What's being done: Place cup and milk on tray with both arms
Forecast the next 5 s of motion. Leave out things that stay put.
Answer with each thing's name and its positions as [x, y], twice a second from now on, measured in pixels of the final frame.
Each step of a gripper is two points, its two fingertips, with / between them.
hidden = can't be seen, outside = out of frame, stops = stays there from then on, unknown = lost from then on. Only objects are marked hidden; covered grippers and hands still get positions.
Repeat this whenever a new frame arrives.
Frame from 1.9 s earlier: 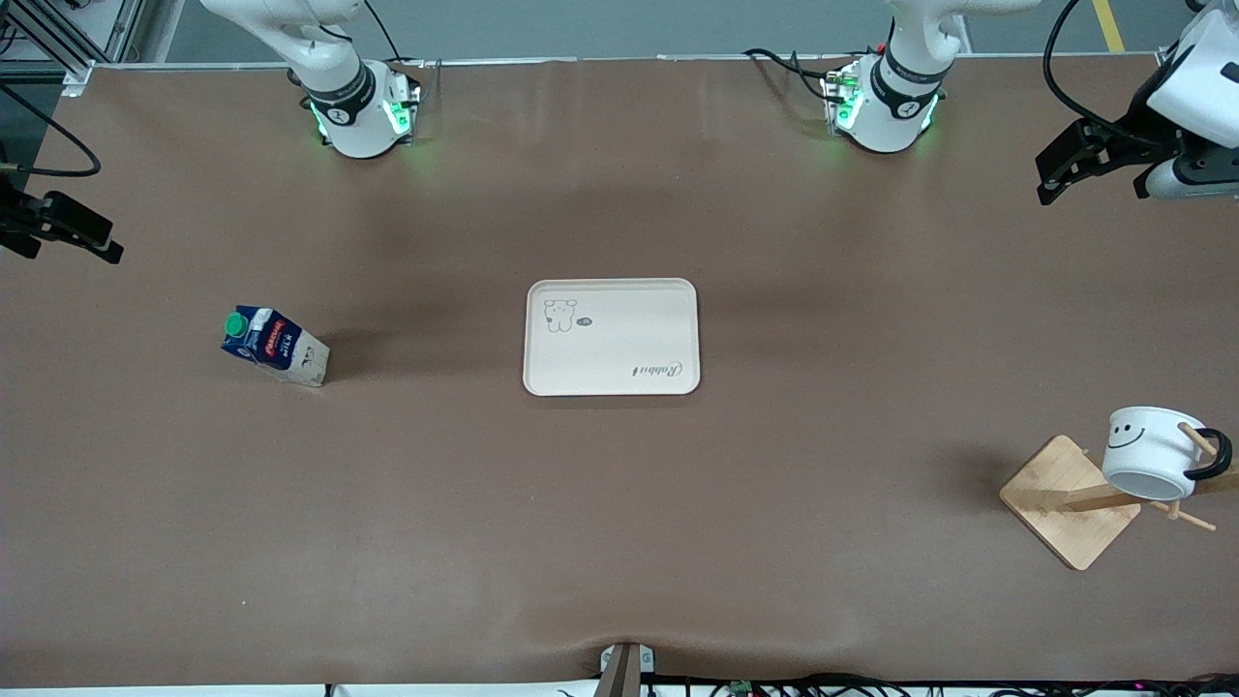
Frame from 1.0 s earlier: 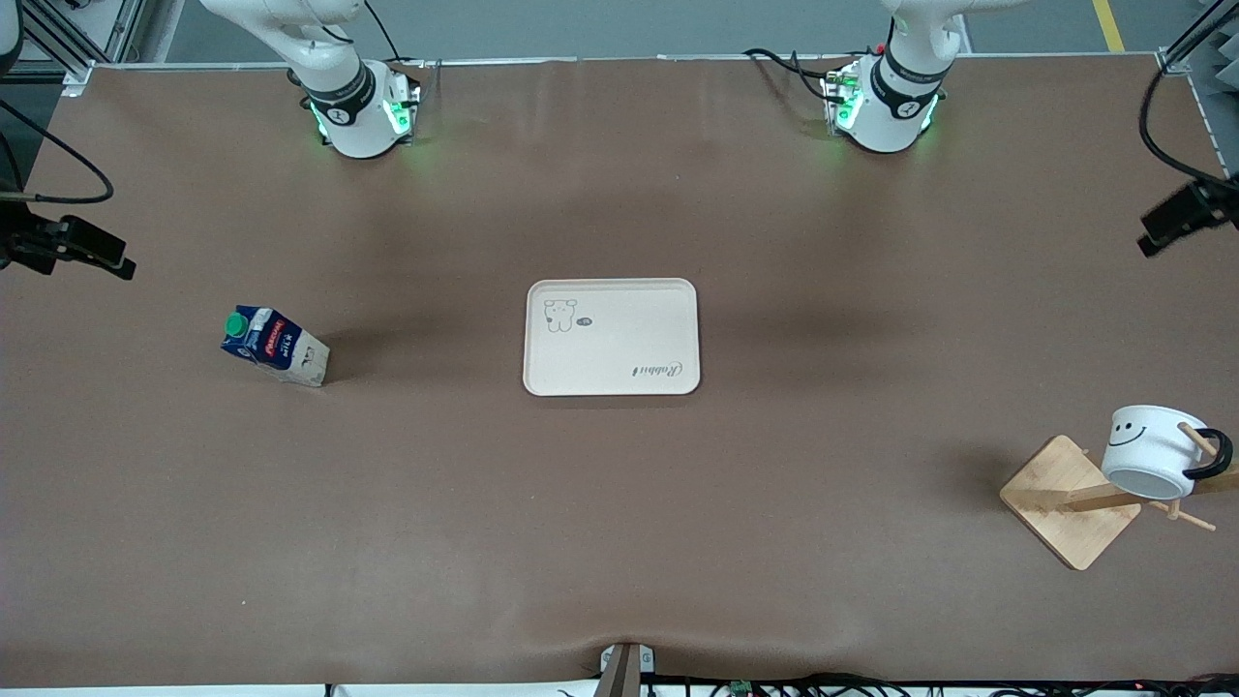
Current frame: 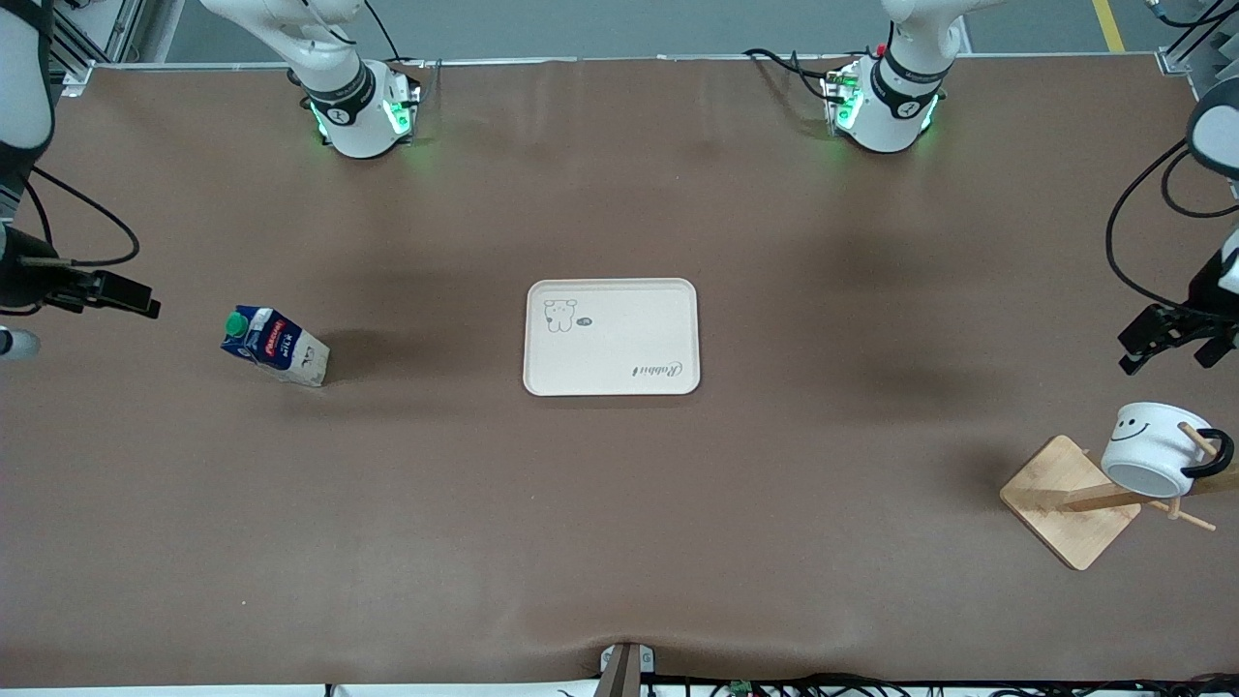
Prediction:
blue and white milk carton: [275, 345] [275, 345] [275, 345] [275, 345] [275, 345] [275, 345] [275, 345] [264, 342] [232, 351] [242, 357] [301, 354]
white smiley mug: [1158, 451] [1158, 451] [1158, 451] [1158, 454] [1159, 457] [1157, 456] [1112, 431] [1020, 409] [949, 397] [895, 389] [844, 382]
robot's left gripper: [1130, 371]/[1200, 364] [1107, 399]/[1179, 398] [1108, 416]/[1176, 415] [1117, 424]/[1157, 424] [1121, 429]/[1131, 429] [1113, 433]/[1120, 434] [1072, 406]/[1079, 406] [985, 386]/[991, 386] [912, 377]/[918, 376] [864, 370]/[870, 369] [816, 368]/[821, 367]
robot's right gripper: [85, 306]/[155, 311] [114, 342]/[175, 350] [139, 340]/[196, 349] [189, 329]/[238, 341] [209, 315]/[257, 331] [224, 322]/[270, 338] [234, 317]/[278, 331] [237, 321]/[266, 331] [188, 317]/[218, 324] [146, 342]/[179, 349] [192, 347]/[228, 349]

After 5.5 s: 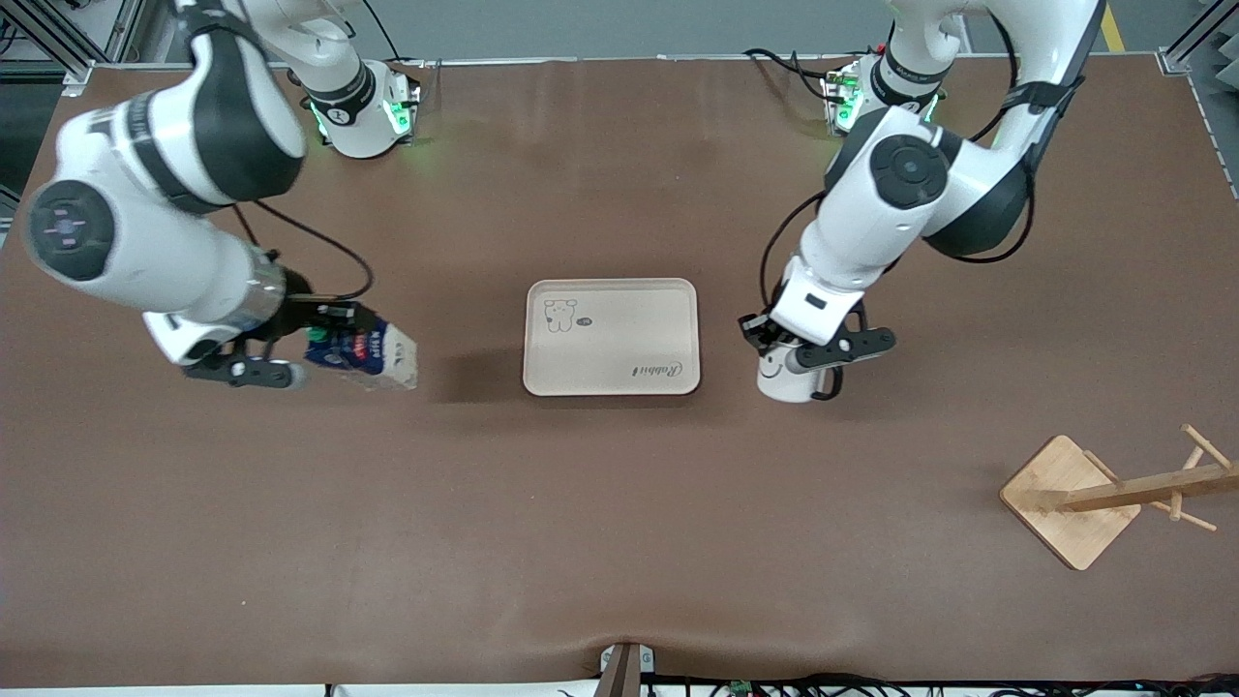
blue and white milk carton: [362, 350] [382, 347] [400, 340] [425, 326] [445, 318] [463, 318] [504, 315] [558, 314] [568, 312] stops
white smiley mug: [792, 374] hidden hidden hidden hidden hidden hidden [668, 310] stops
robot's left gripper: [762, 351]/[767, 350] [680, 343]/[685, 341] [636, 330]/[641, 328] [630, 305]/[635, 302] [636, 302]/[641, 299] [621, 313]/[647, 300] [662, 348]/[714, 322] [837, 372]/[897, 346] [940, 387]/[1003, 362] [1035, 366]/[1104, 341] [1048, 326]/[1126, 304]
robot's right gripper: [326, 324]/[362, 327] [355, 319]/[391, 323] [368, 314]/[403, 317] [393, 302]/[428, 304] [419, 293]/[453, 297] [427, 293]/[461, 297] [496, 279]/[529, 283] [546, 288]/[577, 289] [540, 281]/[584, 281] [492, 275]/[553, 280] [399, 307]/[463, 321]

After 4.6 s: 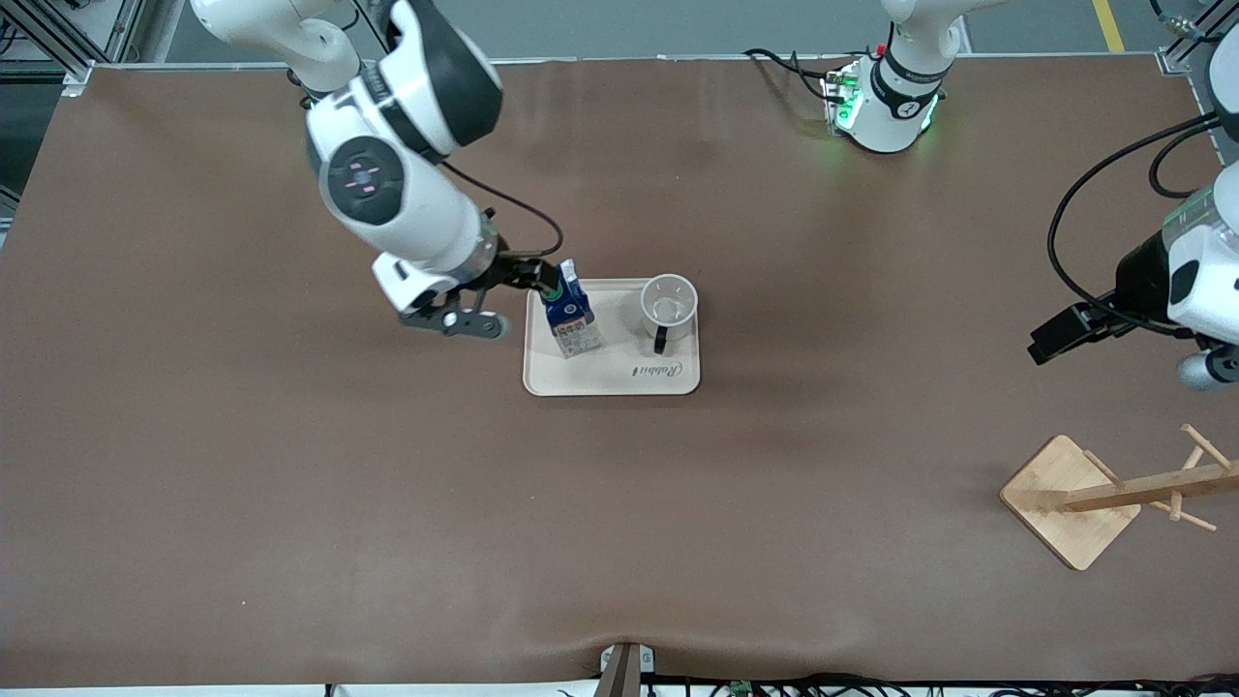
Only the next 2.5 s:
robot's left gripper: [1038, 357]/[1108, 331] [1049, 317]/[1129, 297] [1055, 251]/[1139, 233] [1040, 231]/[1124, 215] [1062, 233]/[1145, 219] [1074, 228]/[1158, 215]
robot's right gripper: [485, 281]/[545, 288] [374, 312]/[439, 328] [230, 329]/[300, 330] [146, 263]/[217, 262] [76, 260]/[149, 266] [76, 266]/[156, 272]

